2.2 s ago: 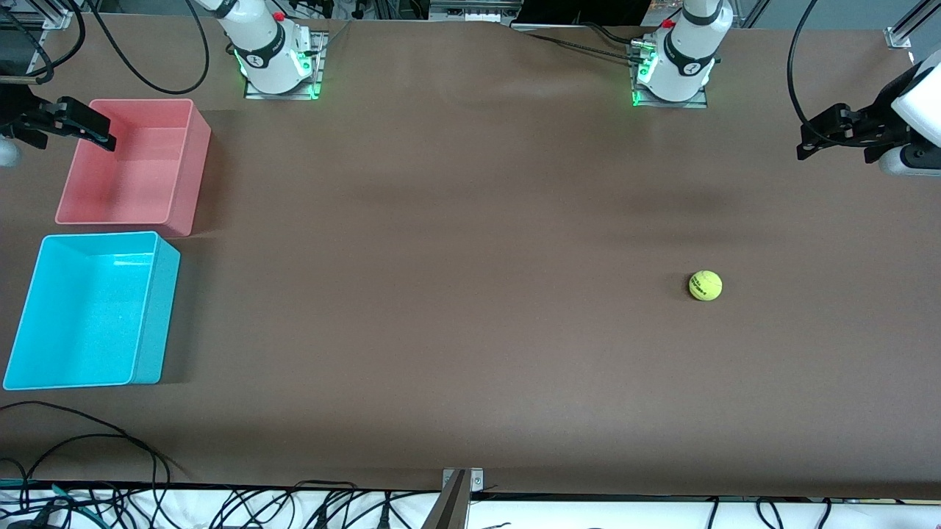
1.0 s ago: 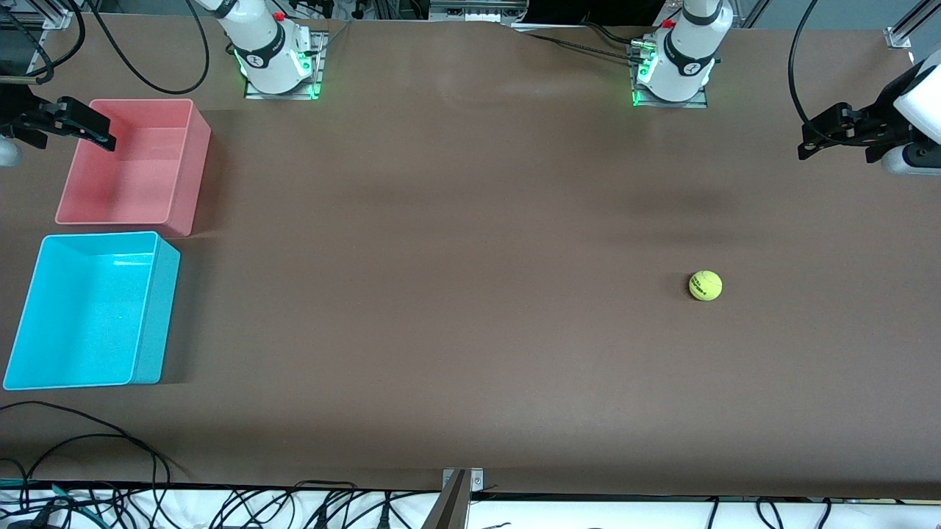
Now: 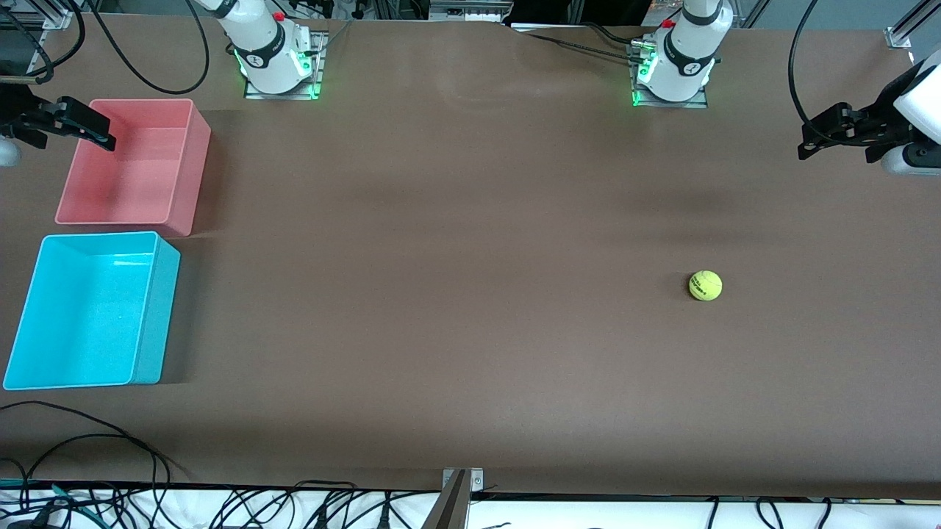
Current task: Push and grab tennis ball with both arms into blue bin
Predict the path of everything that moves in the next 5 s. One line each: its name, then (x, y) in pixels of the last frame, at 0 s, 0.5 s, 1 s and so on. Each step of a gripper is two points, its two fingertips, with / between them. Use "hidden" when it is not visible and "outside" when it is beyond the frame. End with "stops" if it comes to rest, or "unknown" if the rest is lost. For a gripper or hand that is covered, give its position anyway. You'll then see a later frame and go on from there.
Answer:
robot's left gripper: (803, 152)/(865, 155) (803, 152)/(865, 155) (803, 152)/(865, 155) (804, 152)/(865, 155) (804, 152)/(866, 155) (796, 164)/(856, 167) (781, 199)/(837, 200) (777, 213)/(828, 213) (744, 240)/(790, 239) (720, 245)/(761, 244) (713, 241)/(734, 244)
robot's right gripper: (47, 143)/(110, 145) (48, 142)/(111, 144) (65, 142)/(129, 141) (80, 142)/(145, 139) (89, 142)/(153, 138) (87, 141)/(152, 137) (87, 136)/(151, 133) (89, 137)/(150, 133) (96, 142)/(155, 137) (95, 153)/(154, 149) (99, 176)/(156, 173)

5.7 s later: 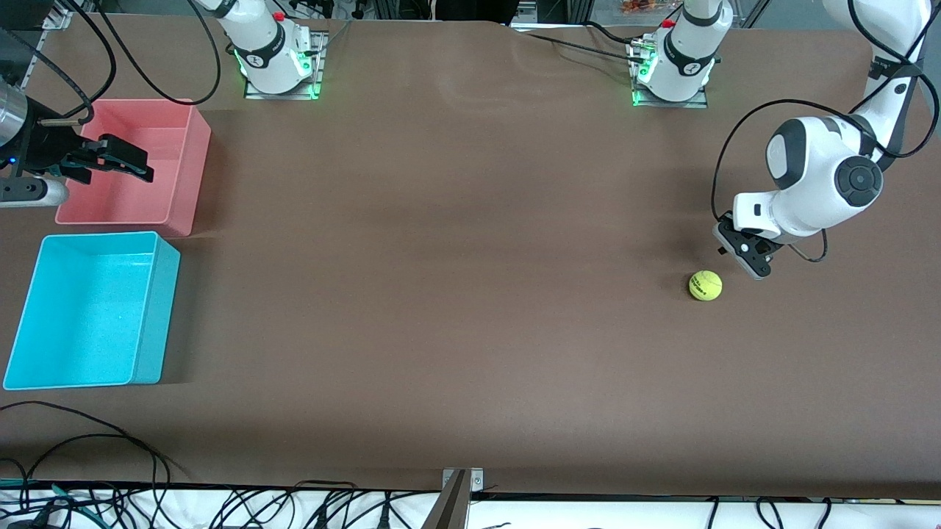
yellow tennis ball: (706, 285) (706, 285) (706, 285) (706, 285) (687, 284) (618, 274) (519, 253) (436, 232) (370, 222) (312, 219) (275, 213)
robot's left gripper: (724, 250)/(724, 250) (733, 261)/(733, 261) (745, 277)/(745, 278) (736, 288)/(736, 289) (725, 289)/(725, 290) (622, 296)/(622, 297) (640, 298)/(641, 301) (639, 298)/(641, 301) (644, 297)/(647, 303) (658, 294)/(667, 309) (673, 283)/(692, 314)
robot's right gripper: (91, 178)/(149, 176) (91, 180)/(148, 179) (92, 181)/(148, 180) (89, 181)/(145, 180) (89, 181)/(145, 180) (89, 181)/(145, 180) (87, 181)/(143, 181) (106, 207)/(159, 206) (162, 223)/(209, 222) (201, 216)/(244, 216) (232, 208)/(269, 209)

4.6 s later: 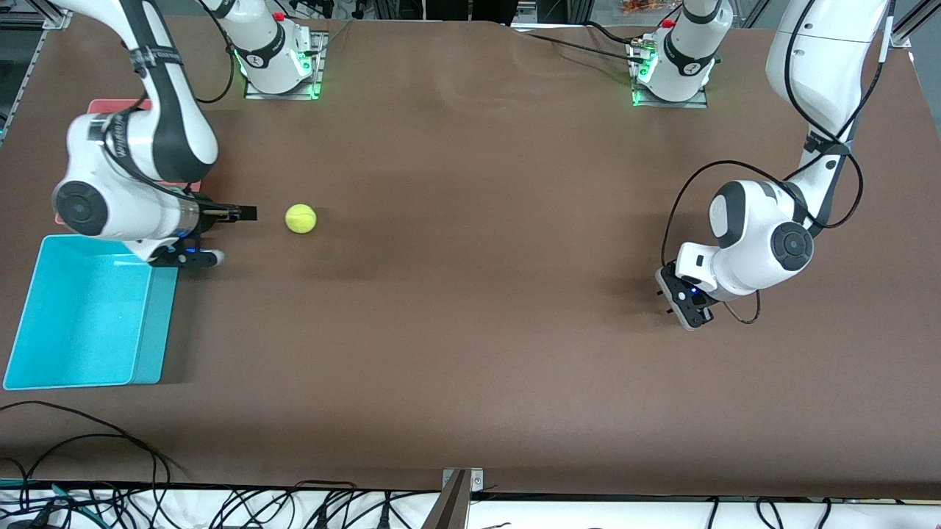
yellow tennis ball: (300, 219) (267, 212) (259, 206) (251, 201) (239, 202) (224, 210) (209, 218) (120, 254) (92, 269) (109, 270) (135, 270)
robot's left gripper: (662, 293)/(671, 310) (680, 278)/(703, 313) (714, 269)/(745, 304) (735, 232)/(774, 266) (764, 184)/(813, 213) (794, 144)/(849, 175) (818, 113)/(880, 136) (815, 116)/(883, 129) (822, 119)/(889, 127) (822, 120)/(887, 129) (832, 133)/(897, 142)
robot's right gripper: (209, 215)/(250, 214) (234, 207)/(271, 208) (236, 210)/(272, 211) (222, 204)/(259, 205) (227, 198)/(265, 200) (234, 200)/(260, 201) (200, 215)/(230, 217) (86, 249)/(118, 250) (74, 277)/(105, 276) (107, 271)/(134, 271) (96, 271)/(134, 269)

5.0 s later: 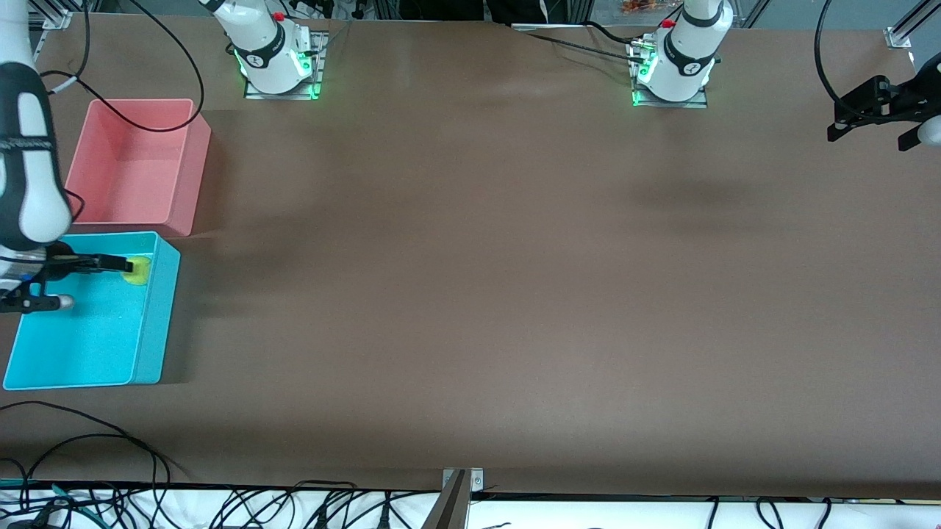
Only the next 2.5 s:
robot's right gripper: (92, 269)/(131, 268) (17, 244)/(64, 244) (10, 216)/(64, 223) (14, 192)/(72, 198) (24, 176)/(83, 182) (35, 167)/(93, 174)

